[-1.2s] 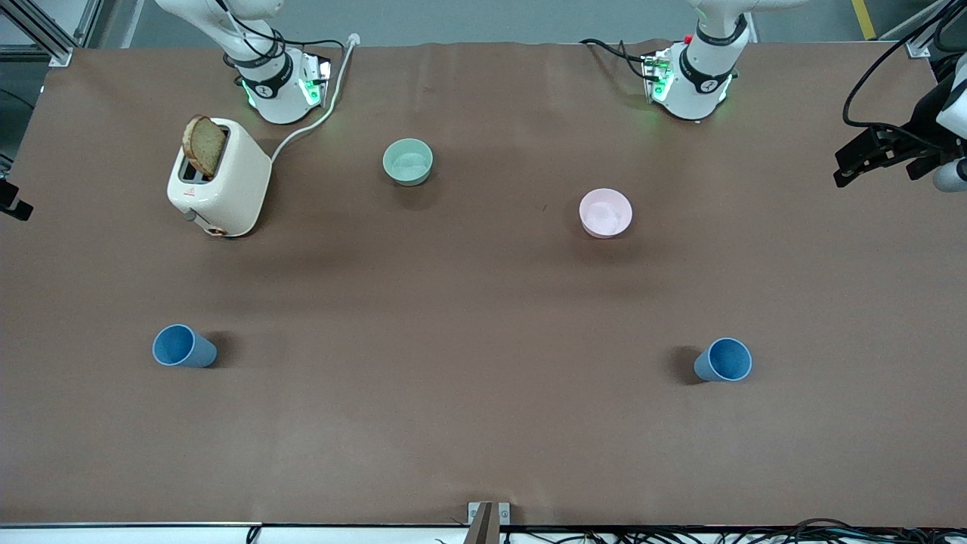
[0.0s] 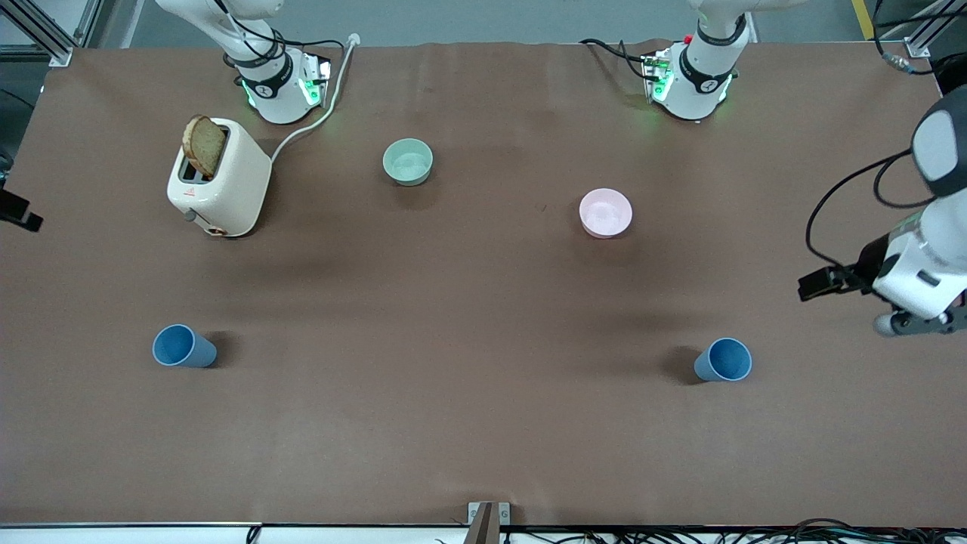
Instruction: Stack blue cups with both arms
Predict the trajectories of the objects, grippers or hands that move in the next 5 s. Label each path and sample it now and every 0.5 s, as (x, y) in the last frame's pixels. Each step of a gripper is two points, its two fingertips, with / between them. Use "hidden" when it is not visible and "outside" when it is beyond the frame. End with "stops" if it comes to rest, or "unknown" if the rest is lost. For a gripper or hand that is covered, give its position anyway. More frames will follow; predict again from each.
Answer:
blue cup: (184, 346) (184, 346) (184, 346) (185, 346) (186, 347) (187, 348) (233, 326) (282, 304) (331, 281) (421, 261) (480, 255)
blue cup: (722, 361) (722, 361) (722, 361) (722, 361) (719, 363) (608, 323) (567, 310) (531, 300) (495, 289) stops
robot's left gripper: (805, 295)/(860, 288) (767, 346)/(816, 341) (741, 360)/(785, 355) (732, 357)/(756, 355) (739, 361)/(741, 360) (625, 319)/(627, 319) (514, 286)/(516, 285) (498, 282)/(506, 279) (503, 301)/(542, 286) (654, 310)/(705, 292) (787, 285)/(843, 269)
robot's right gripper: outside/(37, 224) (67, 317)/(117, 324) (121, 335)/(164, 339) (137, 343)/(178, 347) (160, 347)/(176, 348) (169, 349)/(171, 349) (143, 344)/(144, 344) (214, 318)/(216, 318) (309, 280)/(311, 280) (416, 244)/(417, 245) (465, 255)/(467, 256)

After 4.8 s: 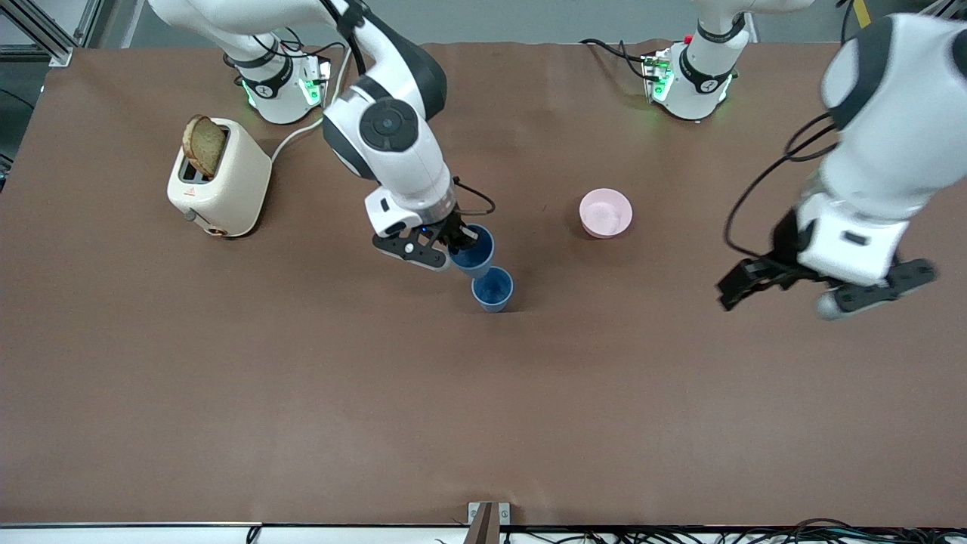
blue cup: (473, 249) (489, 262) (491, 263) (491, 268) (492, 272) (493, 276) (492, 282) stops
robot's left gripper: (723, 305)/(774, 286) (816, 244)/(877, 230) (812, 189)/(878, 180) (796, 181)/(862, 180) (799, 179)/(866, 181) (805, 180)/(872, 181) (806, 180)/(873, 181) (813, 180)/(880, 182) stops
robot's right gripper: (453, 248)/(455, 248) (473, 261)/(475, 261) (474, 262)/(476, 262) (474, 266)/(475, 266) (474, 270)/(476, 271) (473, 273)/(474, 273) (469, 271)/(481, 274) (432, 272)/(471, 286) (254, 257)/(302, 282) (95, 211)/(154, 232) (1, 195)/(66, 206)

